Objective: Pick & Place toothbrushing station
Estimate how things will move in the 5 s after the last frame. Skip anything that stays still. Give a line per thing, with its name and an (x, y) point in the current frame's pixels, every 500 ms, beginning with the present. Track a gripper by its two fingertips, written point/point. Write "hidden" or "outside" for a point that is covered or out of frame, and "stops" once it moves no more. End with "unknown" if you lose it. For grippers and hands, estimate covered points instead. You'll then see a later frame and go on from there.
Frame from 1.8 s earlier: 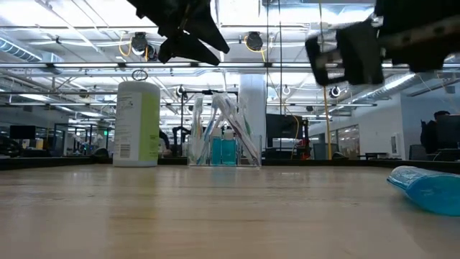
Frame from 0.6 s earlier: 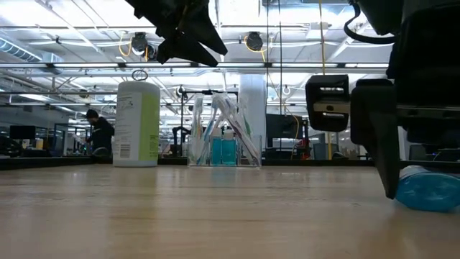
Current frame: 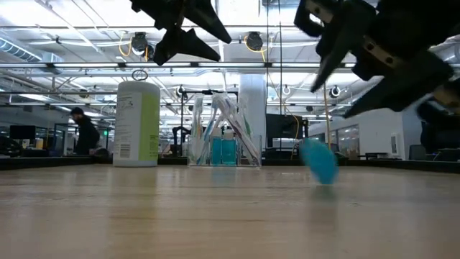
small blue mouthwash bottle: (318, 160) (285, 178) (283, 178) (282, 178) (279, 175) (274, 169) (274, 167) (277, 168) (273, 153) (225, 78) (213, 112)
robot's left gripper: (220, 58)/(230, 41) (224, 102)/(235, 89) (221, 157)/(225, 148) (254, 137)/(239, 150) (259, 134)/(243, 147) (263, 164)/(244, 179) (256, 172)/(237, 187) (253, 175)/(239, 185) (258, 164)/(247, 172) (218, 69)/(212, 77) (206, 103)/(199, 106)
robot's right gripper: (351, 106)/(322, 86) (311, 107)/(293, 96) (310, 135)/(298, 139) (318, 170)/(313, 170) (282, 180)/(280, 179) (281, 179)/(277, 179) (282, 179)/(277, 179) (281, 178)/(276, 177) (282, 179)/(276, 178) (279, 178)/(274, 176) (278, 177)/(273, 175)

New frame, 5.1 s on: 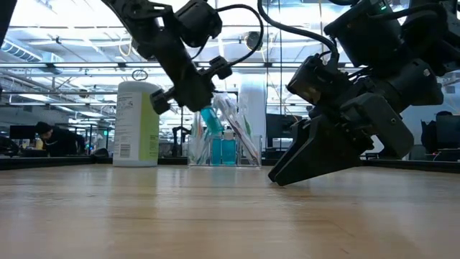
small blue mouthwash bottle: (211, 119) (229, 116) (223, 116) (224, 117) (224, 121) (226, 142) (227, 147) stops
robot's left gripper: (208, 105)/(201, 109) (225, 102)/(219, 107) (217, 105)/(212, 110) (223, 102)/(218, 107) (226, 108)/(218, 114) (223, 108)/(215, 114) (224, 89)/(222, 95) (181, 50)/(181, 51) (104, 25)/(103, 24) (97, 18)/(95, 16) (105, 39)/(104, 39)
robot's right gripper: (278, 177)/(273, 175) (278, 177)/(273, 175) (278, 177)/(273, 175) (278, 177)/(273, 175) (278, 177)/(273, 175) (278, 177)/(273, 175) (277, 167)/(272, 165) (305, 8)/(304, 9) outside outside (409, 5)/(408, 6)

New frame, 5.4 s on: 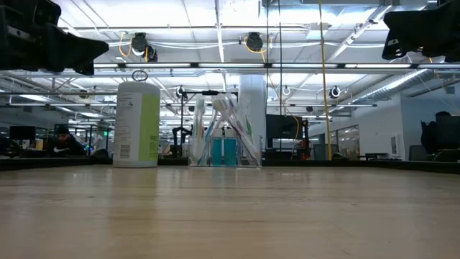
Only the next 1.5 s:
robot's left gripper: (108, 44)/(106, 43) (105, 70)/(103, 69) stops

